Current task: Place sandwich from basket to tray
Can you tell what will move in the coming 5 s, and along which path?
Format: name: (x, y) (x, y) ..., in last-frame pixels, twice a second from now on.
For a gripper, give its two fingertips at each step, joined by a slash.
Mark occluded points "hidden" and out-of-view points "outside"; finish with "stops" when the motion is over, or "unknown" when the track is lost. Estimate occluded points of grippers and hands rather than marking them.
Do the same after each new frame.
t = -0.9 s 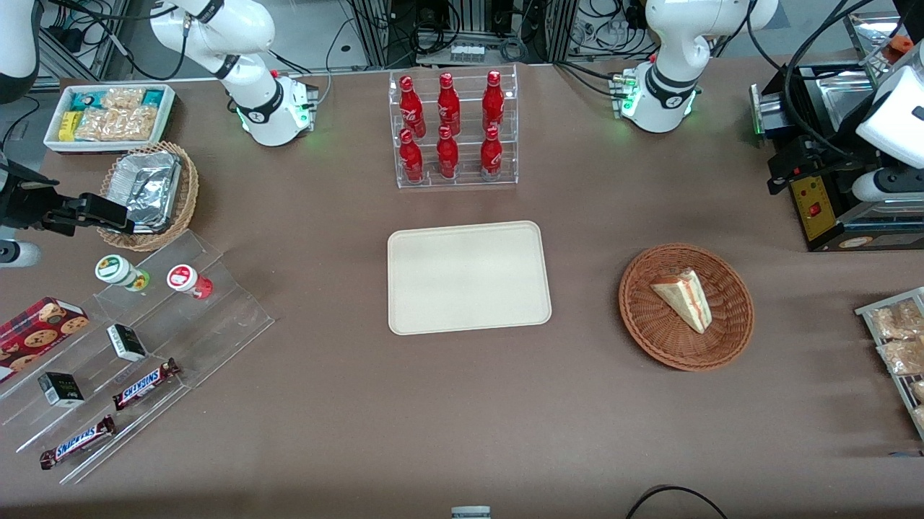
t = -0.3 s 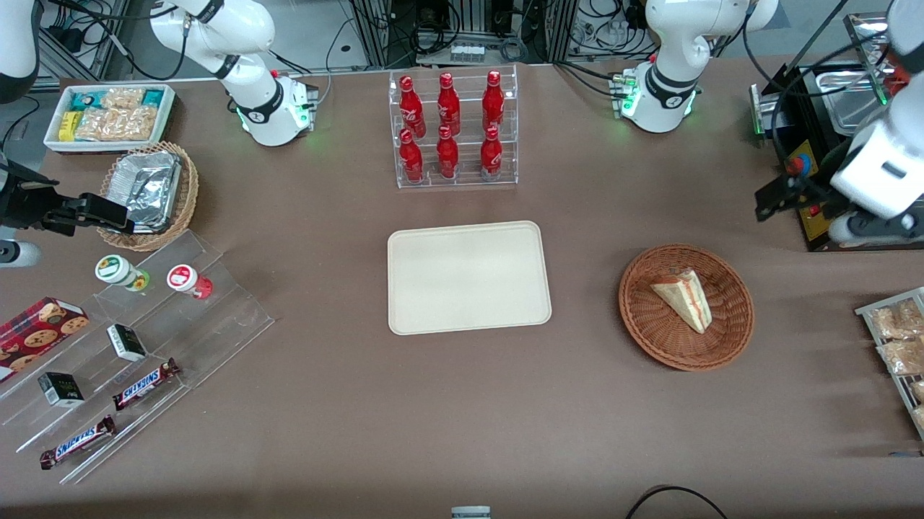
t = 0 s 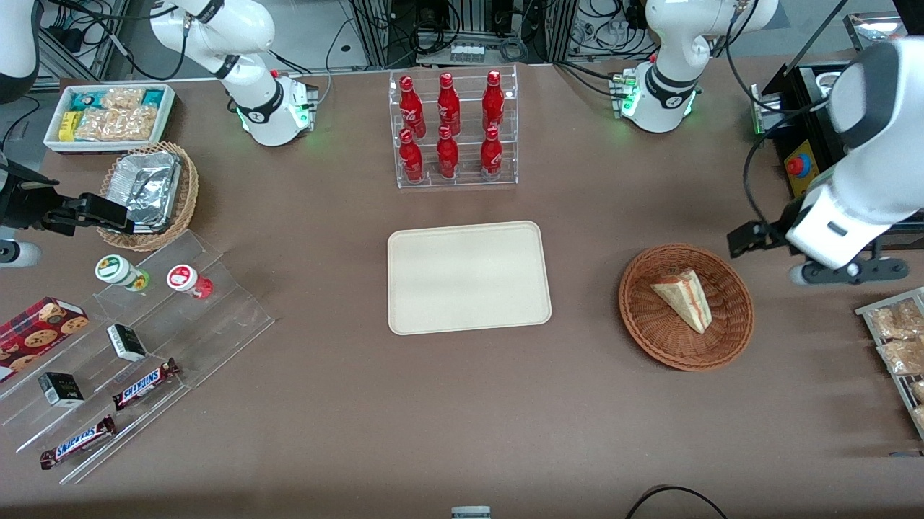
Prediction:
triangular sandwich: (684, 298) (684, 298) (684, 298) (684, 298) (684, 299) (684, 295) (656, 287) (566, 274) (496, 269) (471, 267) (467, 267)
gripper: (734, 253)/(788, 250) (697, 287)/(739, 274) (678, 291)/(713, 274) (669, 292)/(702, 274) (670, 291)/(694, 278) (682, 289)/(692, 284) (662, 266)/(669, 263) (555, 243)/(563, 242) (486, 241)/(493, 240) (462, 246)/(468, 246) (461, 251)/(468, 251)

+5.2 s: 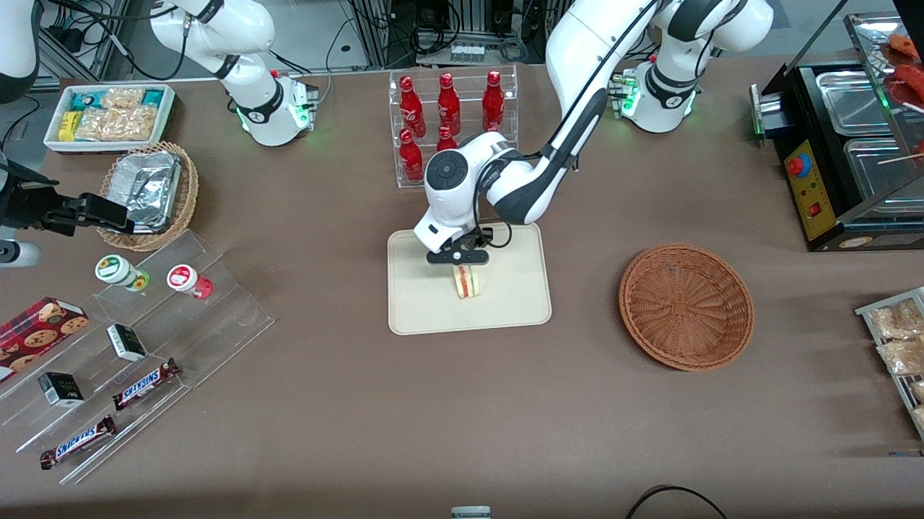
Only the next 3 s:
gripper: (457, 251)/(472, 251) (451, 249)/(489, 247) (504, 232)/(551, 224) (616, 206)/(671, 202) (741, 183)/(800, 185) (757, 189)/(817, 192) (762, 203)/(823, 206)

